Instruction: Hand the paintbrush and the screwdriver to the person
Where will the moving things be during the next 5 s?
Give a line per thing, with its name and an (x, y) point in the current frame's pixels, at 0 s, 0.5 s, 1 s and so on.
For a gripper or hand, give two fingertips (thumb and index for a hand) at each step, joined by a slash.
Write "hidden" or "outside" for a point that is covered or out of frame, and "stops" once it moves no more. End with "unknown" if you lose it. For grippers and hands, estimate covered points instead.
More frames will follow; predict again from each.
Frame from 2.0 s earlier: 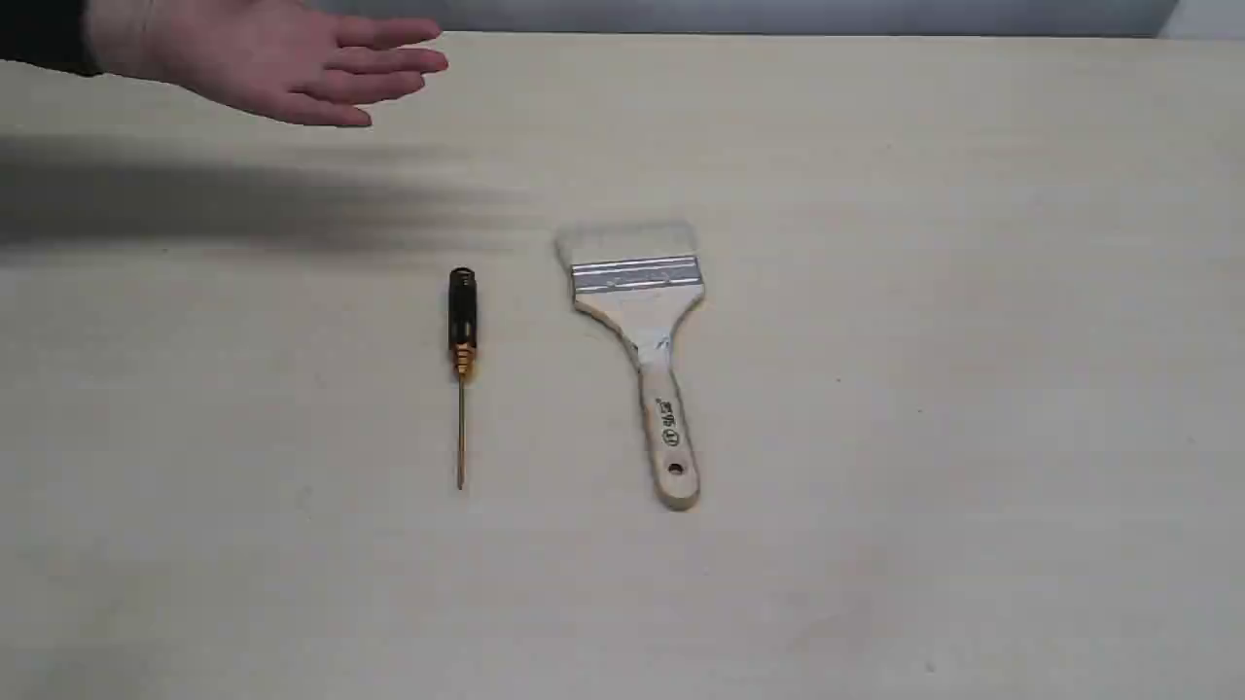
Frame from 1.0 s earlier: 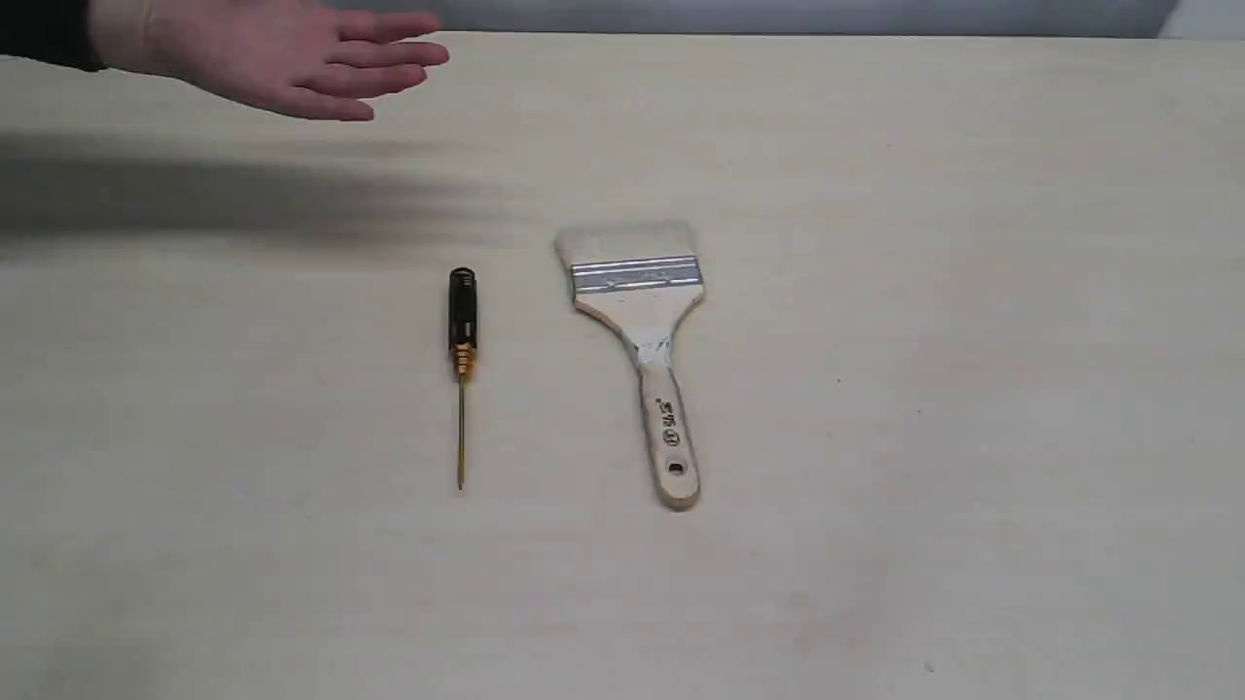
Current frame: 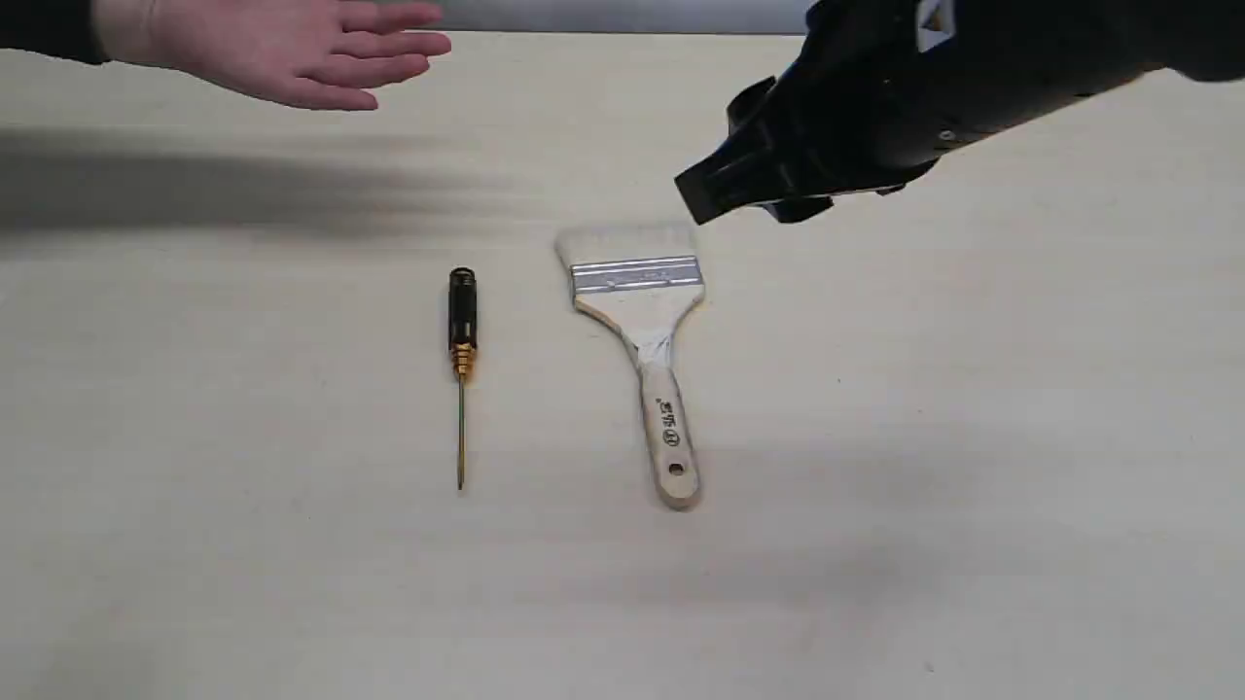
wide wooden paintbrush: (644, 350) (644, 350) (644, 350) (643, 349) (636, 345) (630, 337) (629, 314) (579, 233) (457, 68) (364, 89) (372, 105)
person's hand: (325, 0)/(442, 12) (323, 0)/(442, 20) (323, 0)/(441, 22) (320, 0)/(439, 27) (315, 0)/(438, 35) (312, 0)/(438, 41) (314, 0)/(439, 41) (323, 0)/(440, 50) (344, 0)/(440, 72) (360, 29)/(492, 119) (340, 49)/(492, 171)
robot's right gripper: (719, 193)/(797, 152) (686, 291)/(755, 254) (661, 329)/(727, 297) (599, 373)/(666, 343) (622, 381)/(688, 355) (618, 365)/(660, 351) (620, 361)/(661, 347) (607, 244)/(652, 228) (411, 59)/(463, 43) (347, 121)/(394, 101) (368, 139)/(438, 107)

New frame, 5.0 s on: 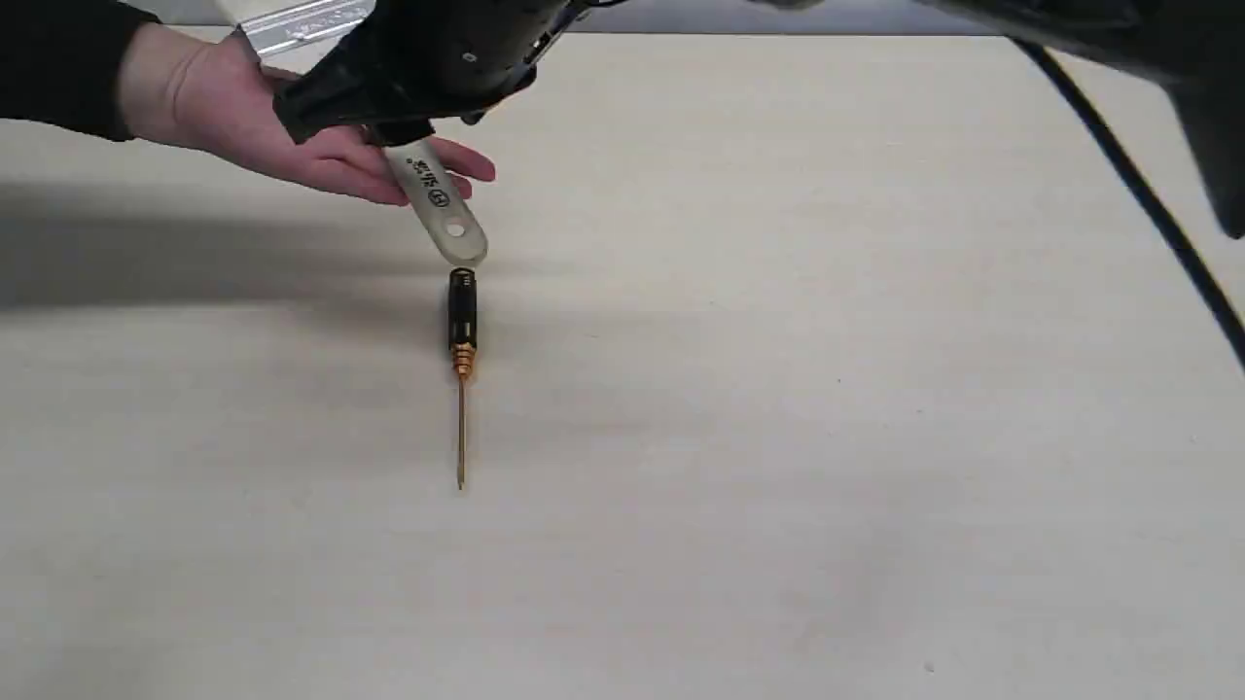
black and gold screwdriver: (461, 369) (461, 369) (461, 369) (461, 369) (465, 369) (487, 365) (507, 373) (405, 282) (338, 134) (363, 87) (366, 140)
person's hand: (340, 49)/(492, 171) outside outside outside (325, 0)/(430, 8) (343, 0)/(459, 29) (350, 0)/(472, 38) (350, 3)/(469, 60) (342, 5)/(456, 80) (323, 21)/(431, 108) (311, 43)/(412, 136)
robot's right gripper: (368, 139)/(438, 107) (412, 145)/(484, 111) (425, 226)/(492, 193) (433, 271)/(497, 243) (434, 312)/(495, 286) (436, 338)/(496, 314) (462, 341)/(489, 329) (354, 298)/(384, 279) (219, 57)/(257, 40) (282, 70)/(361, 42) (399, 34)/(412, 28)

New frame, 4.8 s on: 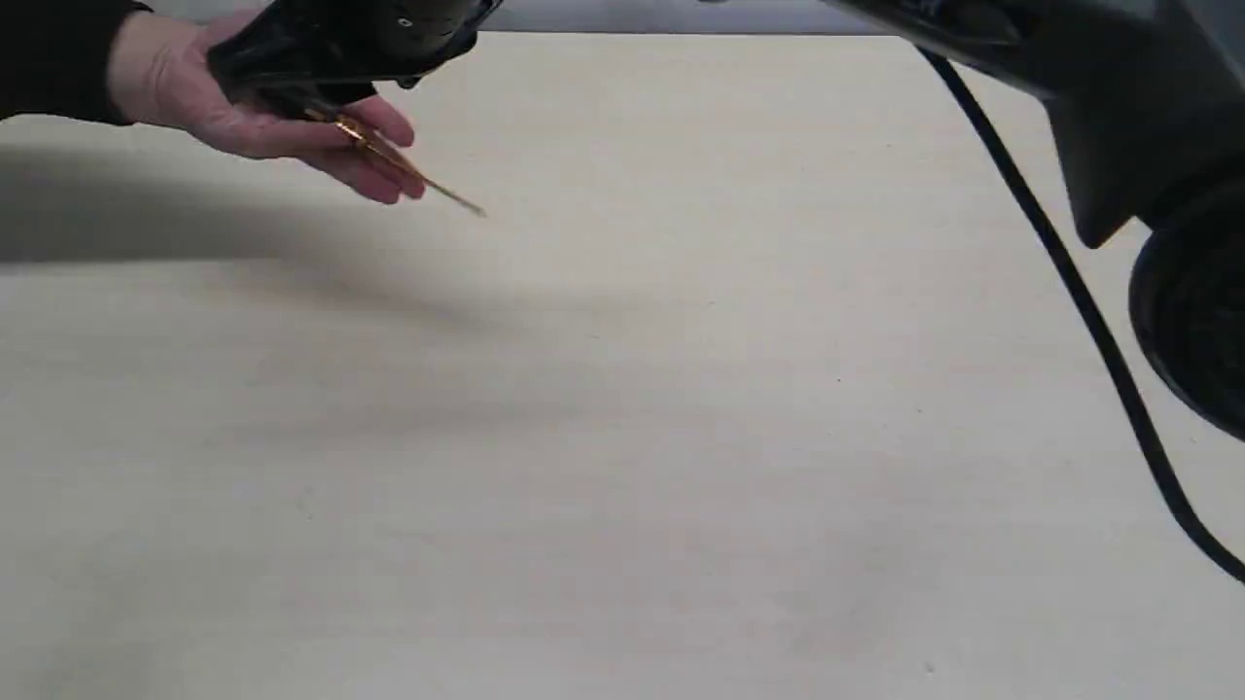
robot's right gripper: (316, 91)/(381, 64) outside outside outside (1079, 75)/(1089, 70) outside outside outside outside outside outside

